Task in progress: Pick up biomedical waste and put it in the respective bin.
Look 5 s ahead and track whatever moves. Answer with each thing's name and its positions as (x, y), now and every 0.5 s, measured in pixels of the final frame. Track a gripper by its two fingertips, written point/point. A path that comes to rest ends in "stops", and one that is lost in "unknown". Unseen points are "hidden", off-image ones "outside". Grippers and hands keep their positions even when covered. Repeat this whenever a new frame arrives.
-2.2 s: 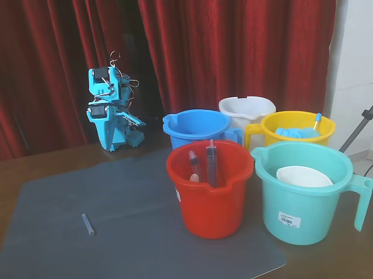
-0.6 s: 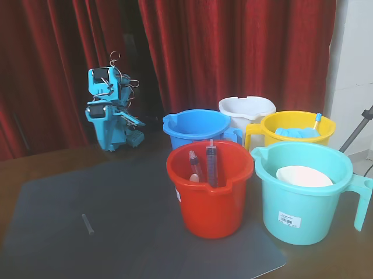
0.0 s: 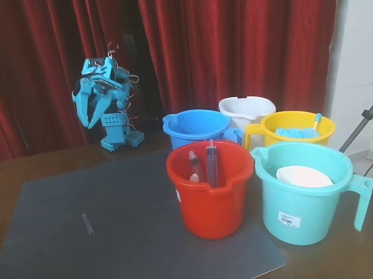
clear plastic needle cap: (88, 224) (88, 224) (88, 224) (88, 224) hidden (82, 227) (82, 227) (82, 227) (82, 227) (82, 228) (79, 225)
gripper: (91, 129)/(91, 129) (91, 139)/(91, 139) (87, 195)/(87, 195) (100, 226)/(83, 232) (99, 225)/(68, 238) (108, 226)/(79, 239) (104, 235)/(74, 247) (90, 245)/(59, 253) (90, 250)/(58, 259) (87, 240)/(57, 252) (87, 240)/(72, 246)

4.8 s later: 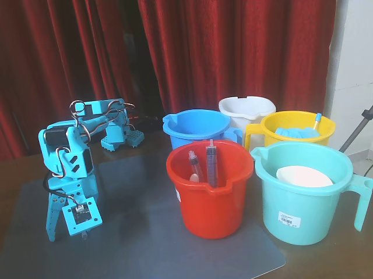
clear plastic needle cap: (82, 228) (73, 220) (64, 212) (118, 136) (181, 83) (231, 87) (247, 87) hidden hidden hidden hidden
gripper: (87, 240)/(57, 252) (86, 239)/(84, 240) (66, 217)/(64, 217) (128, 130)/(126, 130) (197, 57)/(195, 58) (242, 98)/(241, 99) (252, 81)/(251, 82) (249, 84)/(242, 91) (222, 33)/(222, 33) (109, 17)/(109, 17) (103, 115)/(103, 115)

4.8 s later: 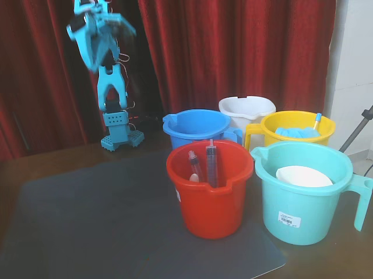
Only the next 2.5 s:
gripper: (96, 77)/(96, 77) (109, 145)/(109, 145) (113, 150)/(113, 150) (103, 152)/(103, 152) stops

